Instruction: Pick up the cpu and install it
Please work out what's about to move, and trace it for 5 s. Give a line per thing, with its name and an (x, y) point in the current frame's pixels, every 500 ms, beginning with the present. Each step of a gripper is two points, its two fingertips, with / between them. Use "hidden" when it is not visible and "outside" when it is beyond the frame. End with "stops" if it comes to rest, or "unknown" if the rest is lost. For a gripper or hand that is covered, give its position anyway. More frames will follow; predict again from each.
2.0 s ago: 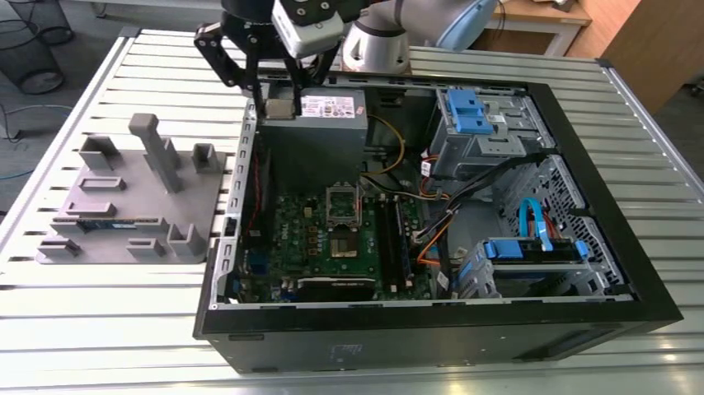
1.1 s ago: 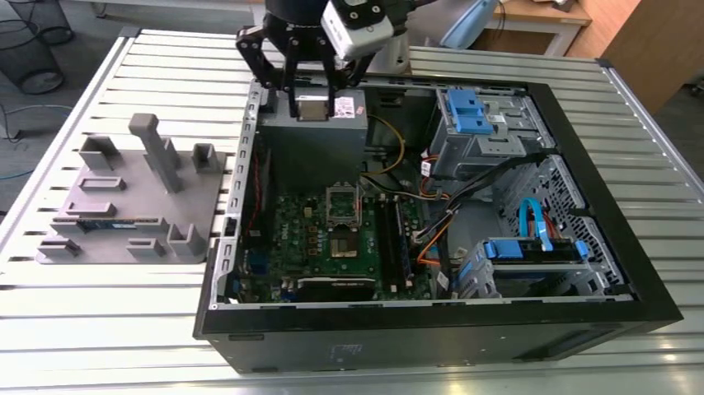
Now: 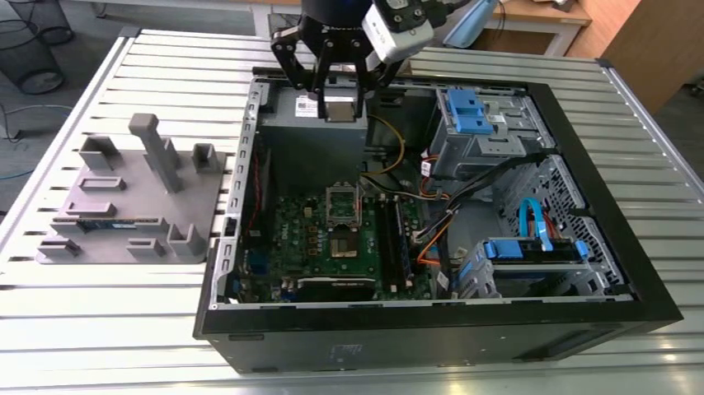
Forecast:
square silver CPU chip: (340, 112) (341, 112) (341, 114) (341, 116) (341, 125) (341, 133) (341, 141) (341, 146) (342, 152) (342, 158) (342, 163)
gripper: (355, 114)/(324, 116) (357, 114)/(326, 116) (357, 115)/(326, 116) (358, 118)/(326, 120) (358, 125)/(326, 126) (358, 134)/(326, 135) (358, 144)/(326, 145) (359, 152)/(326, 154) (360, 159)/(328, 161) (361, 164)/(329, 165) (361, 166)/(329, 168)

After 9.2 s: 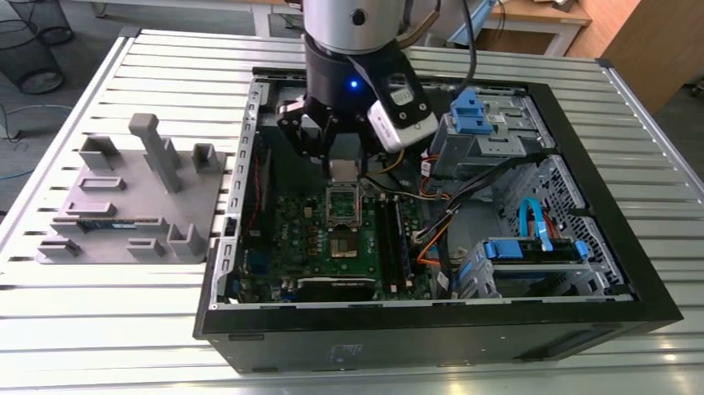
square silver CPU chip: (343, 171) (343, 174) (343, 176) (343, 179) (343, 181) (343, 183) (343, 185) (343, 187) (342, 191) stops
gripper: (361, 173)/(330, 175) (362, 175)/(331, 177) (362, 179)/(331, 180) (361, 182)/(330, 184) (360, 184)/(330, 186) (360, 185)/(330, 186) (360, 186)/(330, 188) (360, 189)/(330, 191) (360, 193)/(330, 194) stops

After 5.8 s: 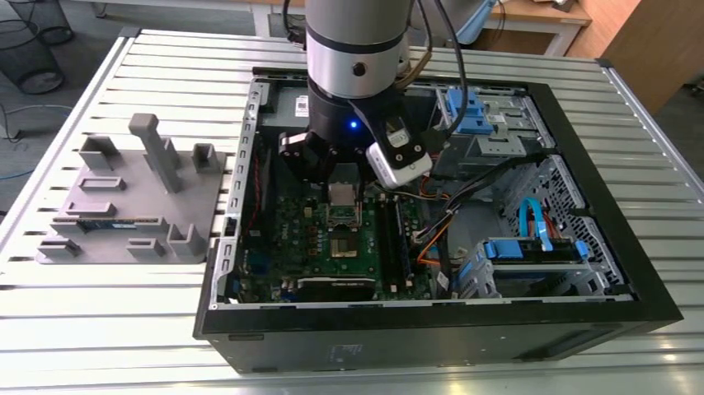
square silver CPU chip: (342, 194) (341, 196) (341, 197) (341, 197) (341, 199) (342, 201) (342, 205) (342, 208) (341, 212) (341, 217) (340, 222)
gripper: (359, 197)/(330, 199) (359, 199)/(330, 200) (359, 200)/(330, 201) (359, 200)/(329, 202) (359, 201)/(329, 203) (359, 204)/(329, 205) (359, 208)/(329, 210) (359, 211)/(329, 213) (359, 215)/(329, 217) (358, 220)/(329, 221) (358, 224)/(329, 225)

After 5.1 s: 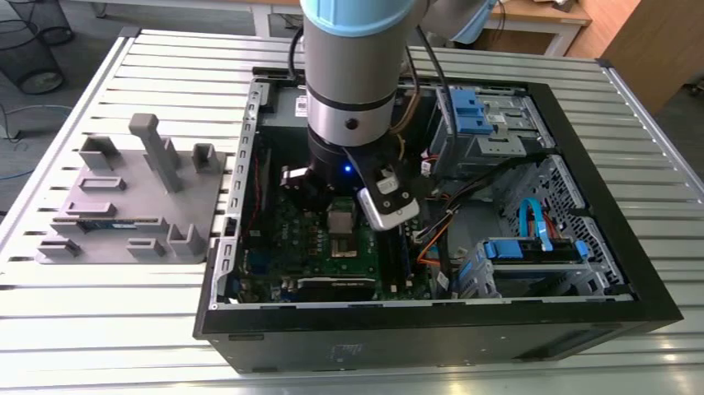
square silver CPU chip: (340, 223) (340, 225) (340, 227) (340, 228) (340, 228) (340, 230) (340, 231) (340, 233) (341, 235) stops
gripper: (358, 225)/(329, 225) (358, 228)/(329, 228) (357, 231)/(329, 231) (357, 233)/(329, 233) (357, 233)/(329, 233) (357, 234)/(329, 234) (357, 235)/(329, 235) (357, 237)/(329, 237) (357, 238)/(330, 238) stops

